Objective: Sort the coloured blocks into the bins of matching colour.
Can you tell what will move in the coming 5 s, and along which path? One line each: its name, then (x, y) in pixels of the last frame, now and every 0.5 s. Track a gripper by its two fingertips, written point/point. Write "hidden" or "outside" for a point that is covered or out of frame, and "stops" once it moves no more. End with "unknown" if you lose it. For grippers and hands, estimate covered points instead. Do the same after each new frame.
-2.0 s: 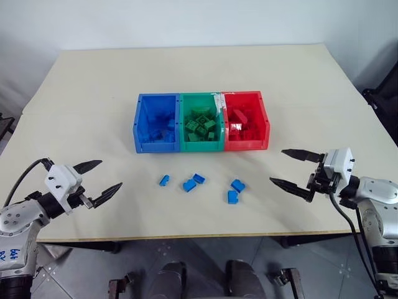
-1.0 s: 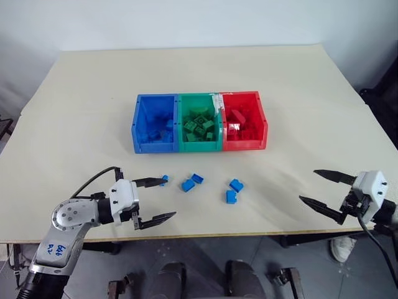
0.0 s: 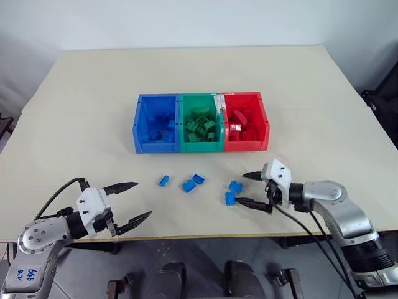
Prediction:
blue block: (235, 187) (234, 184) (229, 173) (152, 121) (144, 131) (146, 131) (146, 131) (151, 130) (152, 130) (144, 131) (137, 133)
blue block: (231, 198) (225, 196) (222, 195) (222, 196) (221, 197) (221, 196) (221, 196) (225, 197) (226, 195) (176, 144) (155, 127)
blue block: (198, 179) (196, 179) (193, 179) (193, 180) (192, 181) (192, 180) (193, 180) (196, 180) (198, 180) (191, 181) (186, 182)
blue block: (189, 186) (186, 186) (184, 186) (183, 187) (182, 188) (183, 188) (183, 188) (187, 187) (188, 187) (182, 188) (177, 189)
narrow blue block: (164, 181) (161, 182) (159, 183) (158, 183) (157, 184) (158, 183) (158, 183) (162, 182) (163, 182) (156, 184) (151, 186)
left gripper: (139, 183)/(152, 211) (147, 176)/(160, 206) (142, 180)/(156, 207) (105, 183)/(129, 203) (110, 179)/(134, 201) (143, 174)/(157, 200) (153, 171)/(163, 199) (138, 184)/(150, 212) (138, 185)/(150, 214) (111, 182)/(132, 204) (109, 179)/(132, 199)
right gripper: (242, 175)/(234, 199) (236, 174)/(228, 191) (229, 168)/(224, 176) (155, 116)/(150, 127) (164, 100)/(146, 125) (258, 151)/(245, 178) (277, 175)/(268, 203) (236, 180)/(231, 204) (224, 186)/(220, 202) (174, 139)/(170, 155) (153, 108)/(140, 128)

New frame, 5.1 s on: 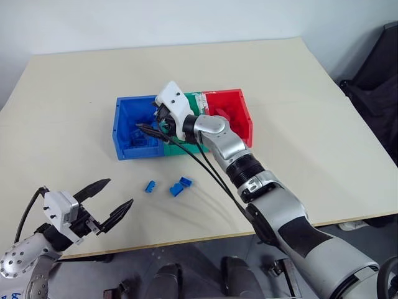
blue block: (185, 182) (186, 181) (188, 181) (188, 181) (189, 181) (187, 181) (185, 181) (183, 180) (183, 177) (163, 151) (137, 123)
left gripper: (111, 179)/(133, 199) (128, 171)/(146, 195) (144, 167)/(157, 194) (128, 176)/(143, 201) (120, 183)/(138, 207) (123, 181)/(141, 205) (125, 180)/(143, 204) (126, 179)/(144, 203) (126, 177)/(144, 201) (124, 178)/(143, 201) (121, 182)/(140, 204)
right gripper: (151, 103)/(135, 125) (202, 128)/(189, 154) (266, 166)/(258, 194) (234, 165)/(228, 191) (197, 165)/(187, 188) (195, 166)/(188, 185) (195, 165)/(188, 185) (189, 167)/(183, 186) (185, 168)/(180, 183) (165, 147)/(161, 155) (143, 108)/(135, 123)

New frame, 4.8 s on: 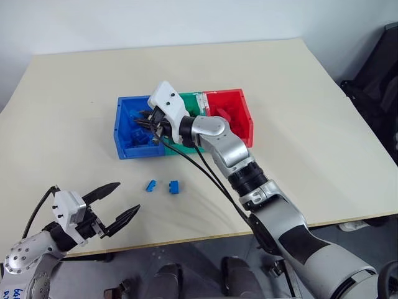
blue block: (136, 133) (135, 133) (134, 133) (140, 132) (146, 131) (147, 130) (148, 130) hidden hidden hidden hidden
blue block: hidden (154, 126) (153, 127) (158, 126) (164, 125) (165, 125) (166, 125) (167, 125) (161, 126) (164, 125) (166, 125)
blue block: (135, 115) (140, 135) (141, 140) (146, 138) (152, 137) (153, 137) (154, 136) (154, 136) (149, 138) (151, 138) (153, 137)
blue block: (173, 187) (173, 187) (173, 187) (176, 186) (180, 185) (181, 185) (173, 168) (161, 132) (146, 129) (146, 133) (148, 132)
narrow blue block: (150, 186) (150, 186) (149, 186) (153, 185) (159, 183) hidden (160, 182) (160, 182) (156, 183) (158, 183) (160, 183)
left gripper: (121, 183)/(140, 205) (121, 179)/(141, 202) (129, 178)/(146, 203) (135, 173)/(149, 200) (141, 168)/(152, 196) (177, 173)/(182, 196) (174, 160)/(180, 176) (158, 126)/(168, 136) (136, 111)/(157, 124) (86, 166)/(105, 187) (122, 176)/(137, 201)
right gripper: (138, 112)/(134, 120) (149, 101)/(136, 126) (208, 131)/(202, 163) (238, 153)/(235, 186) (258, 171)/(256, 204) (254, 176)/(252, 211) (253, 173)/(249, 207) (253, 153)/(243, 186) (252, 147)/(241, 180) (245, 164)/(242, 198) (250, 172)/(250, 206)

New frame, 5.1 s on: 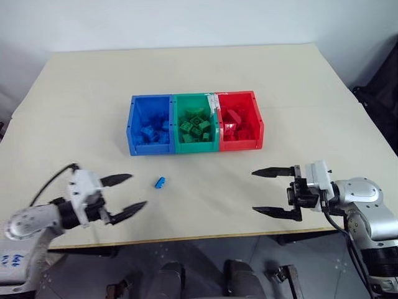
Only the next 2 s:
narrow blue block: (160, 183) (159, 183) (158, 175) (151, 155) (147, 135)
left gripper: (133, 175)/(147, 201) (149, 177)/(166, 192) (155, 174)/(161, 178) (150, 151)/(156, 154) (149, 105)/(160, 111)
right gripper: (251, 173)/(252, 207) (253, 173)/(252, 207) (249, 172)/(246, 205) (250, 166)/(243, 198) (259, 147)/(243, 176)

